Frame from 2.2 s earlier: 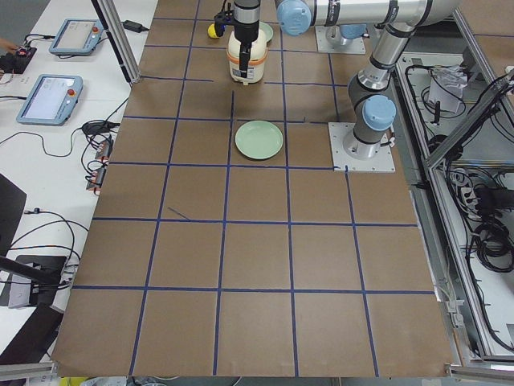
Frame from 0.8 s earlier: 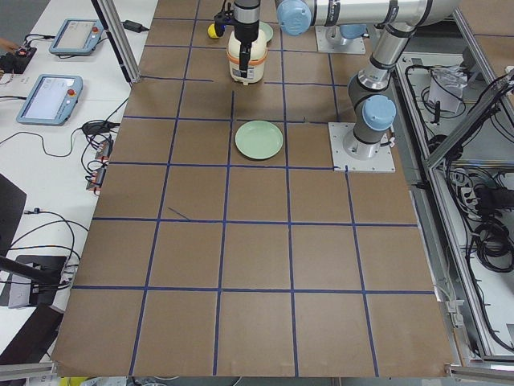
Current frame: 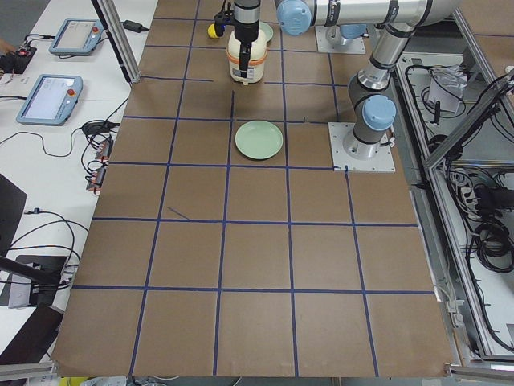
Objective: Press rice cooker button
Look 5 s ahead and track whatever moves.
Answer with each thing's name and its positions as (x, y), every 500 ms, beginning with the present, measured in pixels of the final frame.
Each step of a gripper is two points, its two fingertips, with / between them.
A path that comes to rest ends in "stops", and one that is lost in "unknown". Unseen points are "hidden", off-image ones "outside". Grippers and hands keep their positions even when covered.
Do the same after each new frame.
robot's right gripper: outside outside outside outside outside (243, 2)/outside (249, 12)/(251, 6) (250, 12)/(250, 12) (250, 14)/(251, 14) (254, 18)/(254, 18) (252, 20)/(252, 20)

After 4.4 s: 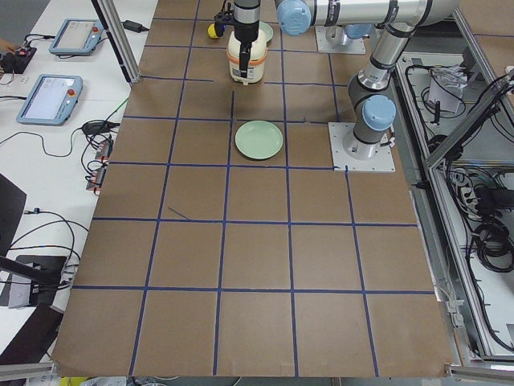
robot's right gripper: (253, 17)/(253, 17) (253, 19)/(253, 19) (251, 20)/(251, 20) (251, 24)/(251, 24) (250, 24)/(250, 24) (251, 25)/(251, 25) (251, 26)/(251, 26) (251, 27)/(251, 27) (251, 27)/(251, 27) (251, 27)/(251, 27) (247, 21)/(247, 19)

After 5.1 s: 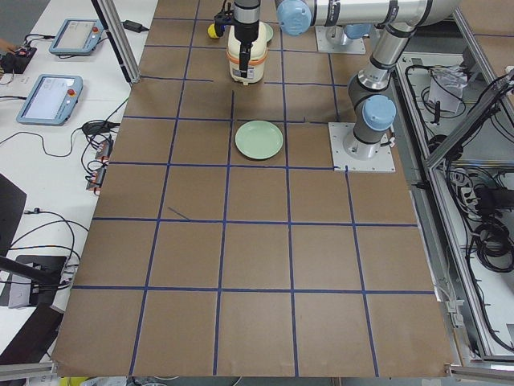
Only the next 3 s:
robot's right gripper: (245, 19)/(246, 15) (239, 2)/outside outside outside outside outside outside

